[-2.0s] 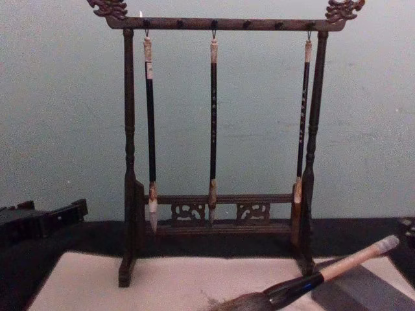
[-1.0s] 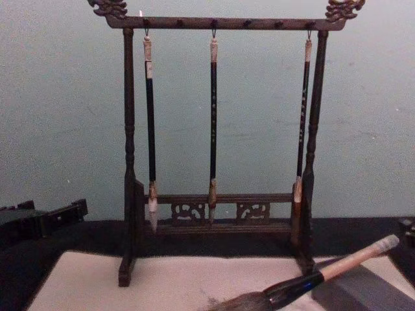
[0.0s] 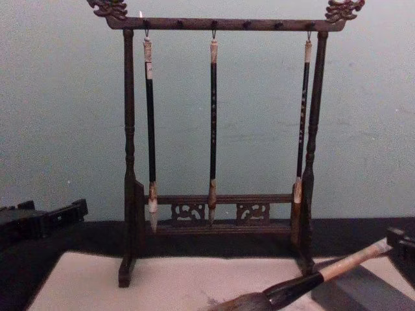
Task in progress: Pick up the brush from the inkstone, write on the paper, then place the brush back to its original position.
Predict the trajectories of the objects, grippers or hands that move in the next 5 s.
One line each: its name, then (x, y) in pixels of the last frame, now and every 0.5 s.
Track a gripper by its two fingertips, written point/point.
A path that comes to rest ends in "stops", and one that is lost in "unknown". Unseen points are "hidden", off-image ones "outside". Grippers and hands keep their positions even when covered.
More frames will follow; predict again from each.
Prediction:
robot's right gripper: (393, 231)/outside (399, 224)/outside (412, 220)/outside (413, 218)/outside (404, 221)/outside (399, 215)/outside (388, 218)/(405, 260) (388, 220)/(402, 263) (386, 214)/(398, 258) (386, 213)/(398, 257) (387, 220)/(395, 251)

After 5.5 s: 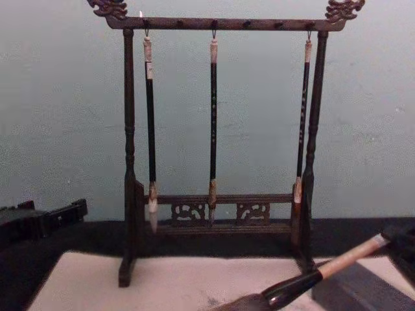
large calligraphy brush with wooden handle: (301, 283) (299, 281) (298, 279) (285, 270) (280, 255) (290, 240) (271, 237) (241, 287) (231, 309) (244, 303) (246, 294)
robot's right gripper: (391, 232)/(394, 242) (392, 233)/(394, 241) (391, 232)/(393, 240) (365, 203)/(368, 210) (355, 171)/(360, 177) (368, 145)/(373, 151) (351, 127)/(357, 133) (292, 165)/(299, 167) (264, 184)/(272, 185) (288, 171)/(296, 172) (316, 166)/(324, 167)

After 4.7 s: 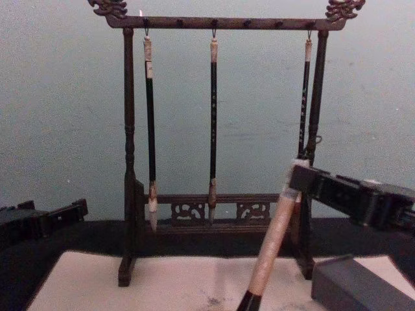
large calligraphy brush with wooden handle: (252, 299) (235, 292) (207, 285) (200, 307) (233, 306) (276, 301) (270, 255) (254, 223) (260, 225) (274, 236) (285, 246)
robot's right gripper: (301, 171)/(309, 172) (315, 155)/(323, 156) (266, 133)/(274, 136) (244, 173)/(252, 174) (284, 181)/(291, 182) (337, 171)/(344, 173) (345, 122)/(351, 126) (319, 94)/(325, 99) (341, 120)/(346, 126) (352, 142)/(356, 147) (360, 158)/(364, 164)

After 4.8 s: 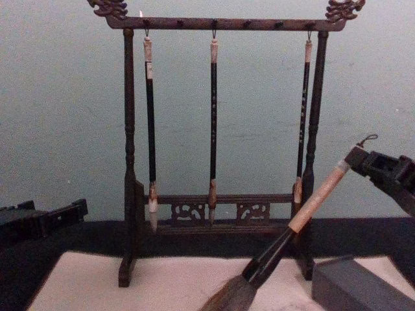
large calligraphy brush with wooden handle: (283, 243) (289, 249) (290, 260) (293, 268) (295, 275) (295, 281) (293, 284) stops
robot's right gripper: (357, 154)/(361, 160) (363, 165)/(367, 171) (368, 188)/(371, 194) (377, 204)/(380, 210) (384, 221)/(388, 228) (386, 231)/(390, 237) (380, 222)/(391, 241) (388, 219)/(414, 253) (408, 221)/outside (391, 218)/outside (347, 230)/(400, 202)

